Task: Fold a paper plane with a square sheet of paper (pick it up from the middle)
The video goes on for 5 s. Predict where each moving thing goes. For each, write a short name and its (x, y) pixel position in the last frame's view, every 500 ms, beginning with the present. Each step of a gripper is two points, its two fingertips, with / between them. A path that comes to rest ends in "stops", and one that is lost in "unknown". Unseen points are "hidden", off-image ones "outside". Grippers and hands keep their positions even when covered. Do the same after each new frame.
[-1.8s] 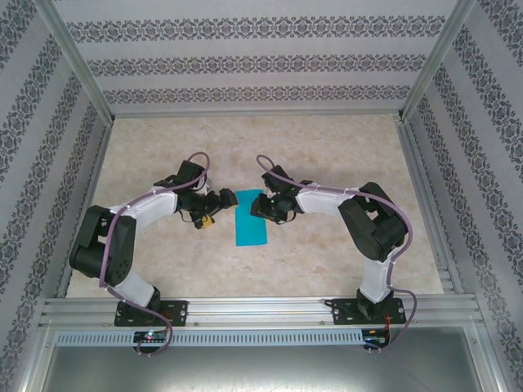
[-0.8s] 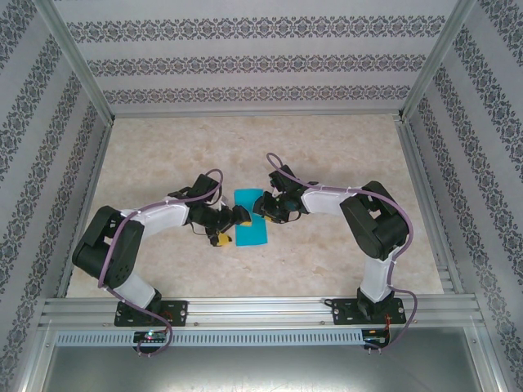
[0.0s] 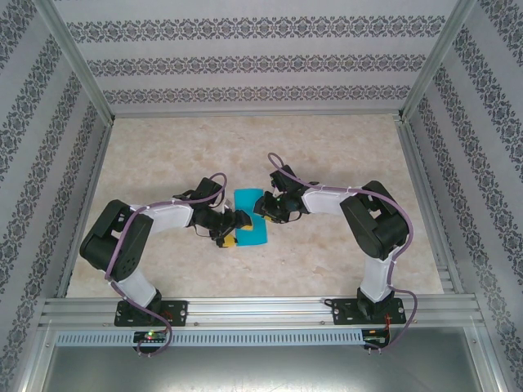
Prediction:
folded turquoise paper sheet: (250, 217) (250, 217) (250, 217) (251, 217) (246, 208) (239, 196) (231, 203) (225, 214) stops
robot's left gripper: (238, 242)/(252, 230) (240, 235)/(250, 227) (240, 227)/(248, 221) (242, 226)/(242, 226) (236, 206)/(237, 206) (230, 191)/(231, 191) (222, 178)/(223, 178) (220, 223)/(221, 222) (218, 222)/(219, 221) (219, 226)/(225, 225) (221, 231)/(227, 229)
robot's right gripper: (256, 213)/(263, 217) (257, 213)/(263, 217) (257, 213)/(263, 217) (260, 210)/(268, 214) (269, 195)/(276, 198) (270, 193)/(278, 196) (274, 191)/(286, 195) (265, 195)/(275, 199) (238, 204)/(243, 206) (233, 206)/(237, 207) (233, 210)/(237, 212)

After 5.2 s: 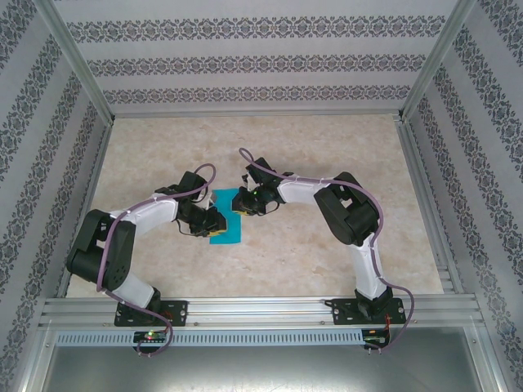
robot's left gripper: (221, 232)/(226, 230) (220, 233)/(224, 231) (225, 225)/(230, 222) (228, 222)/(237, 215) (227, 222)/(238, 214) (229, 220)/(234, 216) (230, 219)/(233, 217) (231, 220)/(234, 218) (233, 223)/(236, 221) stops
robot's right gripper: (234, 210)/(236, 212) (233, 217)/(234, 217) (236, 221)/(238, 221) (235, 219)/(238, 220) (244, 206)/(252, 211) (237, 211)/(244, 214) (239, 214)/(239, 214) stops

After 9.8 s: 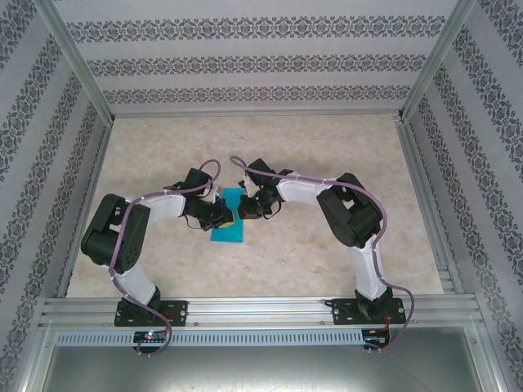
robot's right gripper: (242, 218)/(242, 218) (243, 218)/(243, 218) (241, 212)/(241, 212) (237, 230)/(237, 230) (233, 231)/(233, 231) (234, 231)/(234, 231) (239, 235)/(239, 235) (249, 243)/(249, 243) (237, 232)/(237, 232) (239, 236)/(239, 236) (237, 238)/(237, 238)

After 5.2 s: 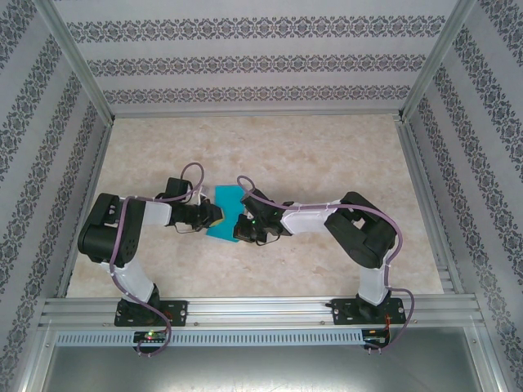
robot's left gripper: (223, 218)/(224, 217) (217, 214)/(220, 211) (214, 212)/(218, 209) (213, 210)/(217, 207) (214, 211)/(217, 209) (216, 214)/(219, 212) (213, 210)/(217, 207) (212, 219)/(217, 215) (214, 230)/(221, 225) (229, 233)/(233, 230) (235, 224)/(235, 224)
robot's right gripper: (237, 238)/(237, 238) (235, 234)/(235, 234) (229, 230)/(231, 230) (230, 225)/(232, 225) (225, 232)/(227, 232) (224, 234)/(225, 234) (232, 234)/(233, 234) (239, 225)/(240, 225) (243, 219)/(245, 219) (257, 217)/(258, 217) (243, 231)/(243, 231)

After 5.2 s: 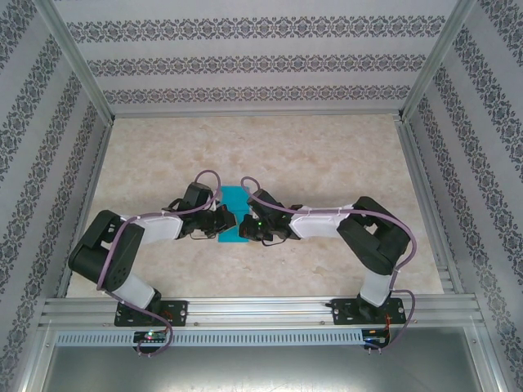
robot's left gripper: (236, 224)/(237, 223) (236, 226)/(236, 225) (231, 216)/(231, 216) (231, 221)/(232, 221) (231, 222)/(232, 221) (235, 221)/(236, 221) (236, 224)/(236, 223) (235, 223)/(236, 223) (223, 215)/(224, 214) (213, 200)/(215, 198) (209, 207)/(218, 200)
robot's right gripper: (242, 233)/(242, 233) (239, 234)/(239, 234) (239, 233)/(239, 233) (239, 229)/(239, 229) (245, 234)/(245, 234) (245, 236)/(245, 236) (245, 234)/(245, 234) (244, 233)/(244, 233) (244, 234)/(244, 234) (245, 234)/(245, 234) (244, 217)/(252, 220)

